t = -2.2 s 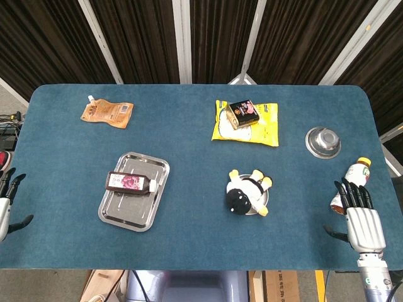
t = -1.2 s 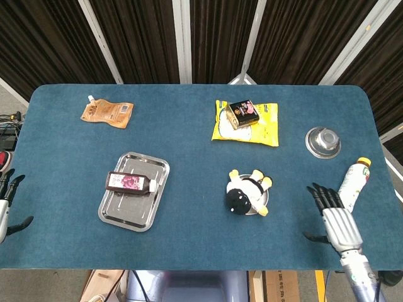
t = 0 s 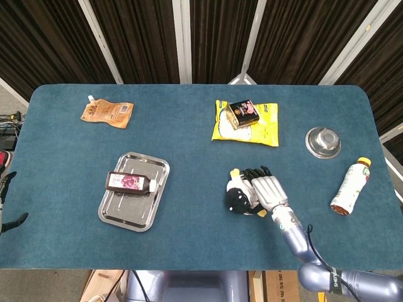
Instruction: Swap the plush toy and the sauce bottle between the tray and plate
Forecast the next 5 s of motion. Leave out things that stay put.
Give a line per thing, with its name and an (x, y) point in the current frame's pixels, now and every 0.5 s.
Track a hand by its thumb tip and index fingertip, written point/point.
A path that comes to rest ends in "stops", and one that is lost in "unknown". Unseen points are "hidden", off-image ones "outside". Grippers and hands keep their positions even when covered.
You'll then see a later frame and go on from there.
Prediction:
black and white plush toy: (247, 192) (243, 191) (221, 175) (199, 167) (196, 169) stops
dark sauce bottle with white cap: (130, 183) (130, 183) (130, 183) (130, 183) (130, 183) (130, 183) (130, 183) (130, 183) (130, 183) (128, 182) (151, 192)
left robot hand: (28, 213)/(16, 172) (28, 214)/(16, 173) (25, 212)/(13, 171) (28, 211)/(18, 170) (33, 213)/(24, 171) (58, 213)/(57, 171) (93, 212)/(100, 171) (126, 209)/(139, 170) (128, 201)/(140, 169) (127, 198)/(136, 171) (146, 206)/(159, 180)
right robot hand: (247, 212)/(241, 172) (245, 208)/(240, 174) (225, 191)/(219, 158) (203, 181)/(196, 146) (217, 185)/(206, 143) (275, 201)/(271, 156) (314, 217)/(320, 171) (327, 227)/(337, 181) (331, 223)/(344, 178) stops

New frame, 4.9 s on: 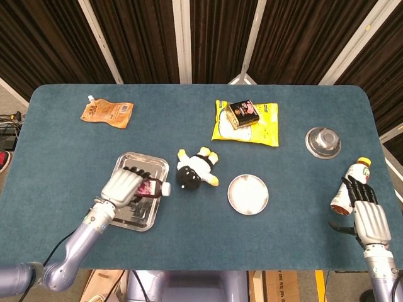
black and white plush toy: (196, 169) (196, 169) (196, 169) (196, 169) (196, 169) (201, 170) (201, 171) (169, 162) (141, 174) (135, 176) (135, 176)
dark sauce bottle with white cap: (143, 187) (183, 213) (195, 218) stops
left robot hand: (139, 201)/(150, 175) (175, 225)/(192, 202) (191, 234)/(215, 204) (193, 216)/(215, 181) (193, 176)/(206, 150) (205, 183)/(222, 155) (205, 184)/(217, 162) (170, 178)/(187, 151) (138, 189)/(156, 161) (135, 194)/(152, 165) (101, 200)/(119, 156)
right robot hand: (329, 222)/(342, 177) (333, 221)/(349, 176) (337, 219)/(354, 175) (338, 220)/(353, 176) (338, 218)/(356, 175) (341, 217)/(359, 175) (340, 217)/(358, 174) (336, 218)/(355, 176) (337, 219)/(354, 177) (338, 219)/(356, 177) (321, 223)/(331, 178)

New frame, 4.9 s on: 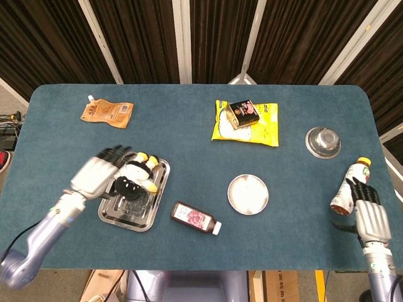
dark sauce bottle with white cap: (195, 218) (195, 218) (195, 218) (195, 218) (195, 218) (195, 218) (197, 218) (211, 202) (235, 192) (250, 190) (254, 193)
left robot hand: (112, 198)/(134, 154) (61, 209)/(63, 164) (59, 213)/(59, 169) (54, 209)/(51, 166) (50, 207)/(45, 164) (49, 205)/(42, 163) stops
right robot hand: (332, 223)/(346, 179) (276, 223)/(272, 179) (224, 243)/(211, 198) (204, 242)/(195, 197) (198, 235)/(195, 194) (193, 233)/(191, 199) (193, 231)/(194, 200) (207, 215)/(210, 185) (231, 204)/(235, 175) (246, 202)/(250, 173) (248, 206)/(251, 168)

